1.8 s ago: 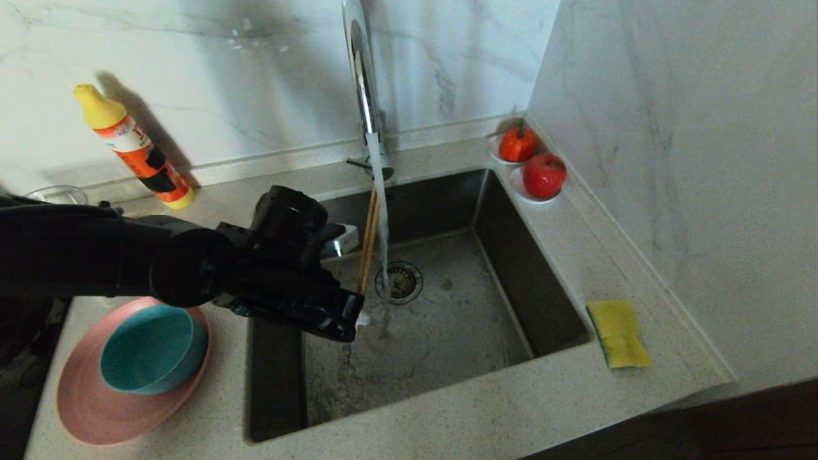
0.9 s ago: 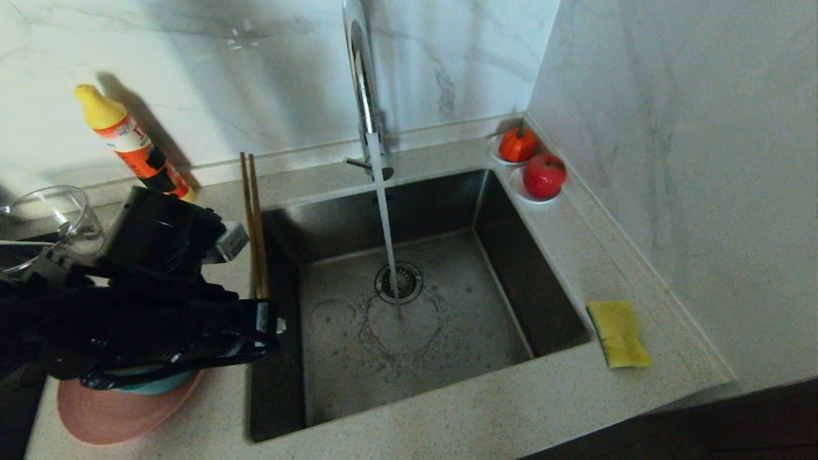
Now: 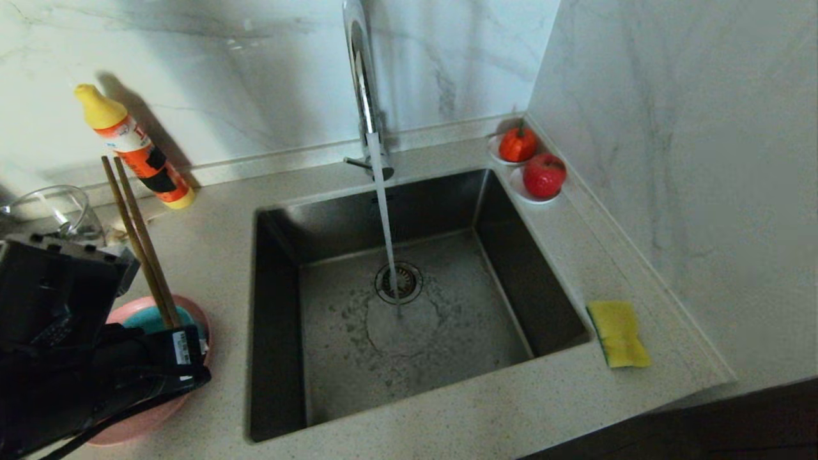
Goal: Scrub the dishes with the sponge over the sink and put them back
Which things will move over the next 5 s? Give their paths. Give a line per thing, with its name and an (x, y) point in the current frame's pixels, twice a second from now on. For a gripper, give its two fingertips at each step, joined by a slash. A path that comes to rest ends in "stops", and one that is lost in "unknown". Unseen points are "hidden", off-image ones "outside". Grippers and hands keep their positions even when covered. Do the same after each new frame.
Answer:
pair of wooden chopsticks: (148, 258) (105, 214) (28, 146) hidden hidden hidden hidden hidden hidden hidden hidden
robot's left gripper: (188, 336)/(197, 334) (170, 299)/(178, 296) (101, 217)/(112, 214) (24, 140)/(35, 136) outside outside outside outside outside outside outside

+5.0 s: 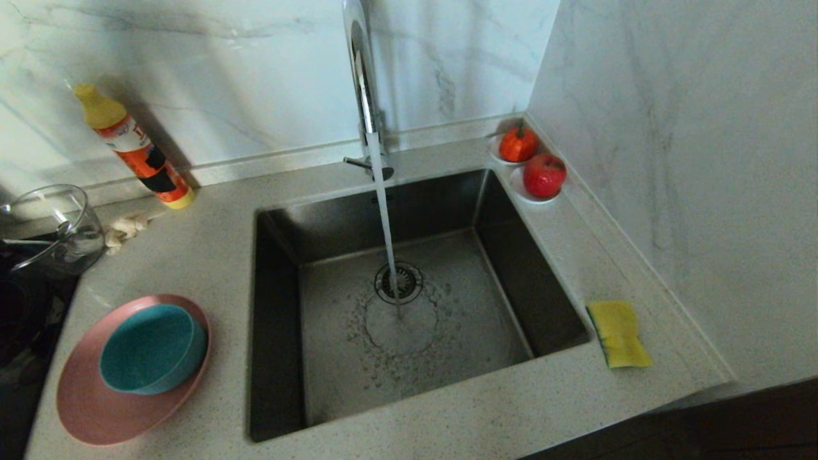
robot's left gripper: outside outside outside outside/(1, 214) (0, 220)/(7, 216) outside/(22, 204) outside outside outside outside outside/(33, 352)

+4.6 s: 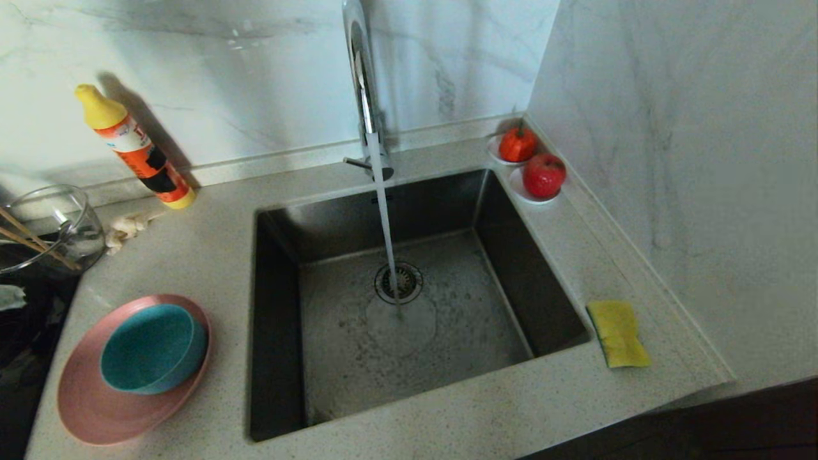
robot's left gripper: outside/(2, 275) outside/(27, 361) outside outside outside outside stops
robot's right gripper: outside outside outside outside outside outside outside outside outside outside (794, 405)/(795, 405)

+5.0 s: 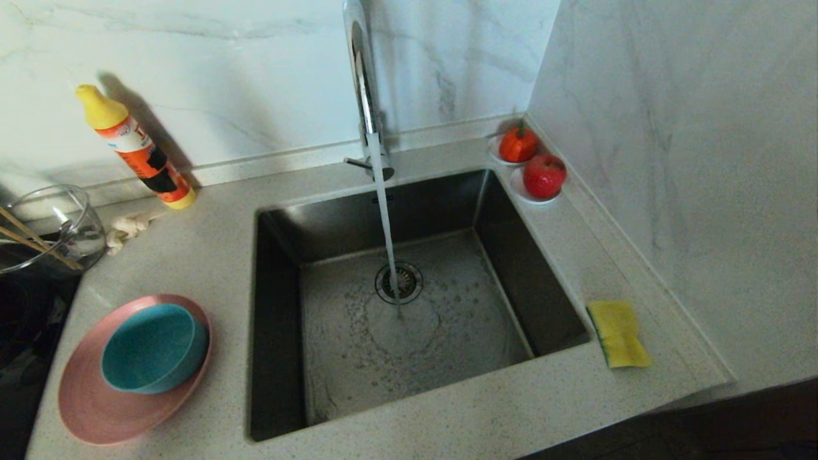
robot's right gripper: (794, 405)/(795, 405) (736, 391)/(737, 390) (684, 345)/(685, 344) (654, 341)/(655, 341) (619, 339)/(657, 336) (605, 344)/(659, 339) (585, 343)/(644, 333) (577, 337)/(640, 330) (570, 325)/(633, 320) (570, 326)/(633, 320) (573, 334)/(638, 327)

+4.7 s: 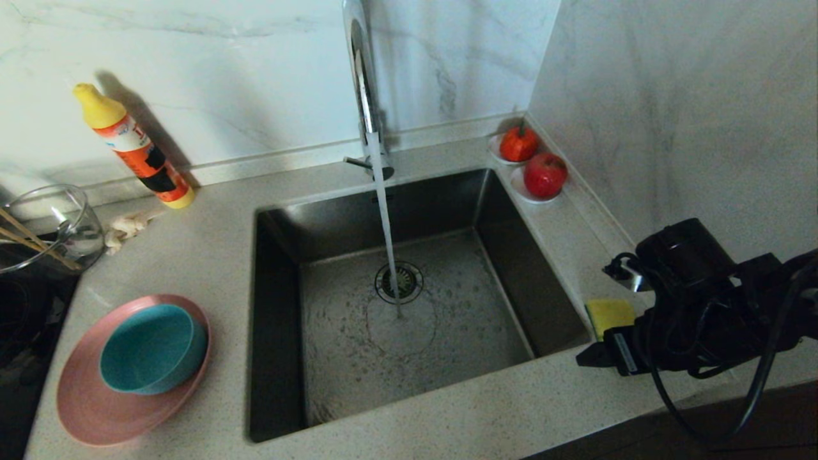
robot's right gripper: (570, 327)/(634, 322) (575, 336)/(640, 329) (575, 339)/(640, 332) (586, 338)/(628, 334) (605, 338)/(606, 337) (612, 333)/(613, 333) (621, 332)/(623, 332) (604, 324)/(638, 324) (581, 320)/(640, 336) (559, 306)/(622, 330) (549, 292)/(613, 317)

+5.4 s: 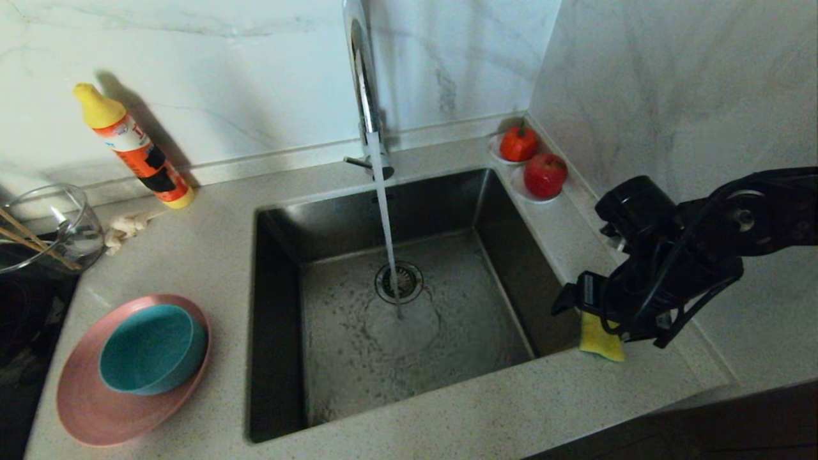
yellow and green sponge: (603, 326) (602, 325) (598, 323) (593, 319) (599, 314) (627, 315) (638, 358) (628, 394) (598, 387) (568, 394) (546, 400)
robot's right gripper: (545, 281)/(609, 306) (545, 283)/(609, 308) (547, 283)/(607, 306) (571, 292)/(584, 297) (585, 290)/(587, 291) (620, 283)/(622, 283) (627, 330)/(629, 329) (623, 368)/(624, 366) (584, 358)/(585, 356) (554, 362)/(555, 360) (532, 370)/(533, 368)

